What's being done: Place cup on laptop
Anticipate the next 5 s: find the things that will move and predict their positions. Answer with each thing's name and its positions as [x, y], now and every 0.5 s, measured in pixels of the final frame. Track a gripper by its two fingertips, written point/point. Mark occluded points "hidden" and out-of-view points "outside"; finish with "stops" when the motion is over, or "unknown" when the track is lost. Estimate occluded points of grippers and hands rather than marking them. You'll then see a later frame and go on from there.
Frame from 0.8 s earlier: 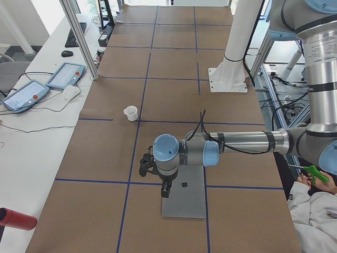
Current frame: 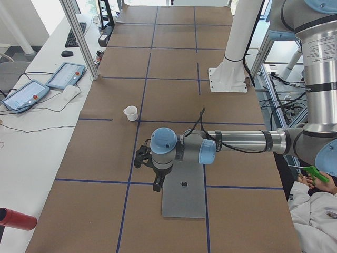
white cup: [131, 113] [131, 113] [131, 113] [131, 113] [131, 113] [132, 113] [132, 113] [127, 112] [143, 132] [162, 157] [171, 167]
black robot gripper: [156, 191]/[158, 188] [142, 164]/[143, 160] [128, 136]/[129, 133] [118, 115]/[118, 112] [119, 115]/[119, 112] [121, 114]/[122, 112] [122, 114]/[123, 112] [117, 114]/[118, 112] [131, 136]/[132, 133] [149, 161]/[150, 159] [159, 172]/[159, 170]

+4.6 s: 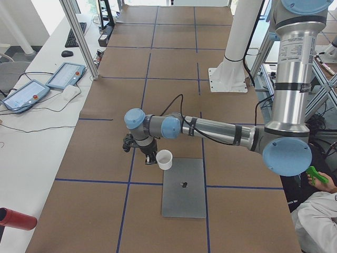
white cup: [164, 160] [172, 167] [179, 175] [185, 181] stops
black robot gripper: [151, 164]/[152, 161] [160, 173]/[160, 171] [168, 183]/[168, 180] [174, 190]/[174, 187] [174, 189]/[174, 187] [174, 189]/[174, 186] [166, 195]/[166, 192] [156, 203]/[157, 199] [153, 205]/[154, 200] [155, 207]/[156, 203] [156, 207]/[157, 203]

